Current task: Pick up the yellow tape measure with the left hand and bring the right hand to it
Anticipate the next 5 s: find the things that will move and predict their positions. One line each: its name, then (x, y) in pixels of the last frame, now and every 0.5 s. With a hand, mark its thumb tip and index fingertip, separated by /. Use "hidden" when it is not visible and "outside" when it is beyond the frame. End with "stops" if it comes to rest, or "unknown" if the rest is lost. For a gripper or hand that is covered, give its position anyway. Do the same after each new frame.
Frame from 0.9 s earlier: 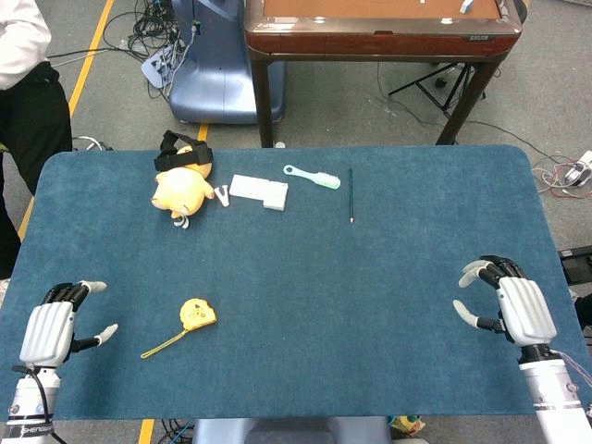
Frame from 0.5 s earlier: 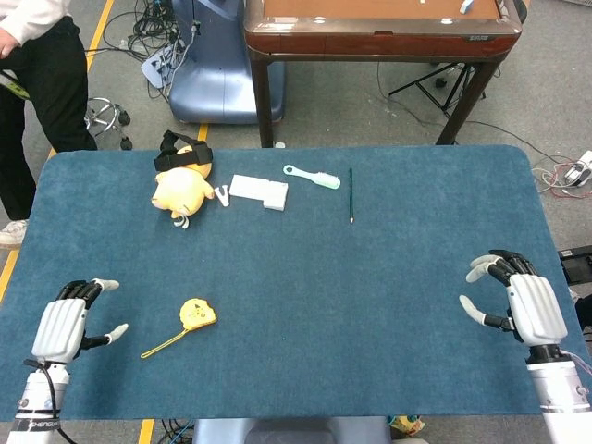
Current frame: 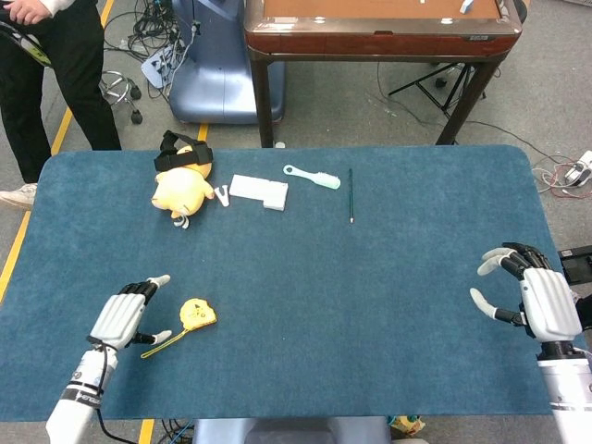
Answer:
yellow tape measure: (197, 314) (197, 314) (197, 314) (197, 314) (196, 314) (195, 305) (203, 289) (216, 279) (226, 275) (230, 271) (233, 269)
left robot hand: (170, 332)/(169, 277) (191, 335)/(192, 280) (191, 332)/(191, 290) (197, 335)/(196, 296) (197, 330)/(194, 296) (198, 320)/(193, 287) (205, 304)/(201, 271) (220, 296)/(215, 262) (229, 290)/(222, 256) (235, 288)/(226, 254) (237, 286)/(228, 252)
right robot hand: (471, 290)/(478, 273) (475, 293)/(482, 277) (478, 294)/(487, 278) (483, 296)/(490, 280) (484, 295)/(492, 280) (470, 291)/(478, 275) (423, 282)/(426, 264) (349, 286)/(352, 255) (293, 285)/(295, 254) (265, 278)/(268, 247) (253, 278)/(256, 246)

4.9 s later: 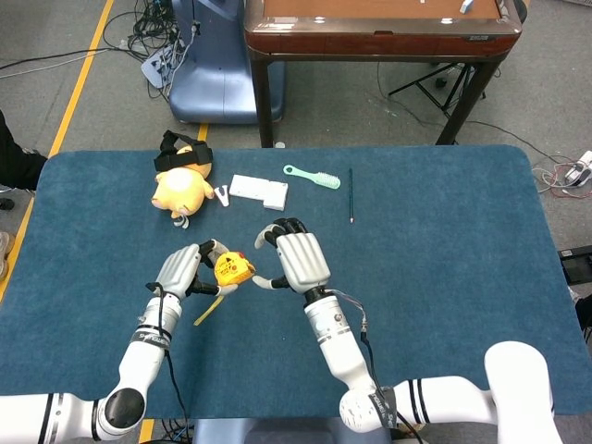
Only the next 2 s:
right robot hand: (253, 278)/(256, 247) (251, 276)/(255, 244) (249, 270)/(254, 242) (251, 257)/(253, 245) (254, 252)/(254, 246)

